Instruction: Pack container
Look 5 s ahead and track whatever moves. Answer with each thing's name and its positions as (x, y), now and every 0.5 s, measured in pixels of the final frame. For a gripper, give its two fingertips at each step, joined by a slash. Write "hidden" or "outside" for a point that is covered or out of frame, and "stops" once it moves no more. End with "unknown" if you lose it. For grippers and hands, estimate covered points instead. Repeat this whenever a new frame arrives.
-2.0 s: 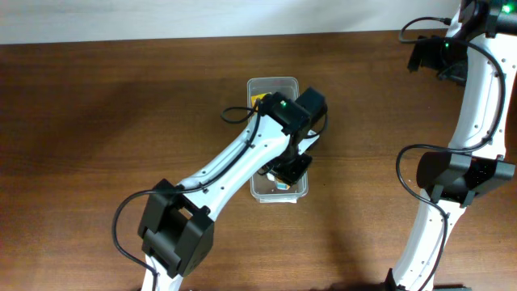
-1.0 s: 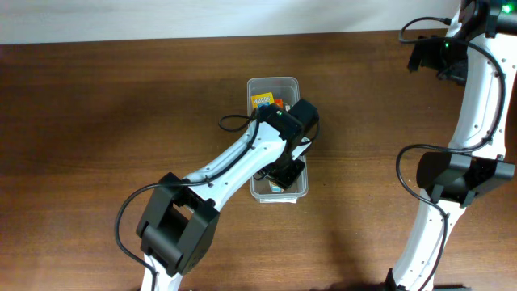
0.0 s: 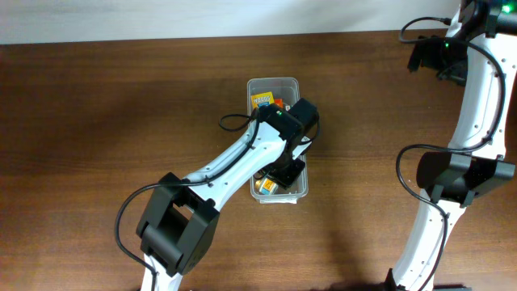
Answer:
robot's left gripper: (273, 177)/(285, 185) (271, 141)/(284, 149) (247, 111)/(261, 118) (264, 118)/(278, 125) (268, 126)/(283, 135) (268, 129)/(284, 138) (269, 128)/(284, 138) (269, 134)/(282, 142) (267, 135)/(279, 142) (269, 132)/(281, 139) (253, 106)/(275, 119)

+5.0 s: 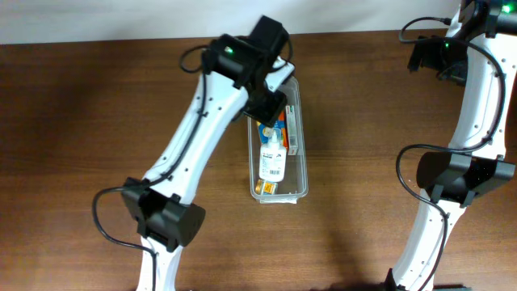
robot's left gripper: (253, 106)/(275, 119) (234, 109)/(271, 128) (234, 109)/(271, 128) (239, 101)/(276, 119) (240, 98)/(277, 117) (241, 95)/(278, 114) (242, 94)/(279, 113) (241, 92)/(279, 112) (225, 100)/(266, 121) (216, 99)/(262, 120) (219, 100)/(261, 126)

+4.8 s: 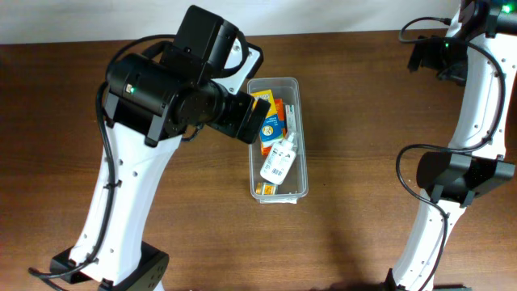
robot's left gripper: (217, 98)/(262, 121) (216, 98)/(257, 123) (168, 141)/(211, 157) (134, 173)/(181, 180) (126, 180)/(173, 183) (127, 183)/(174, 186) (132, 187)/(176, 190) stops

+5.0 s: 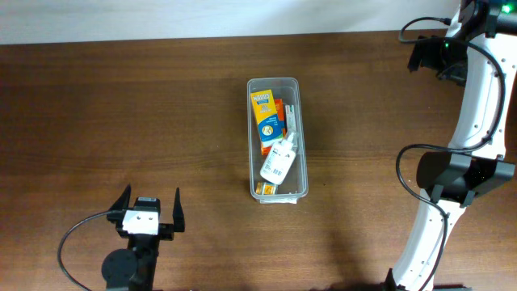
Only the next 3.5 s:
robot's right gripper: (411, 69)/(452, 81) (408, 52)/(452, 62) (387, 74)/(436, 79) (389, 152)/(437, 156) (375, 170)/(418, 171) (369, 172)/(412, 172) (366, 175)/(407, 175) (366, 175)/(407, 175)

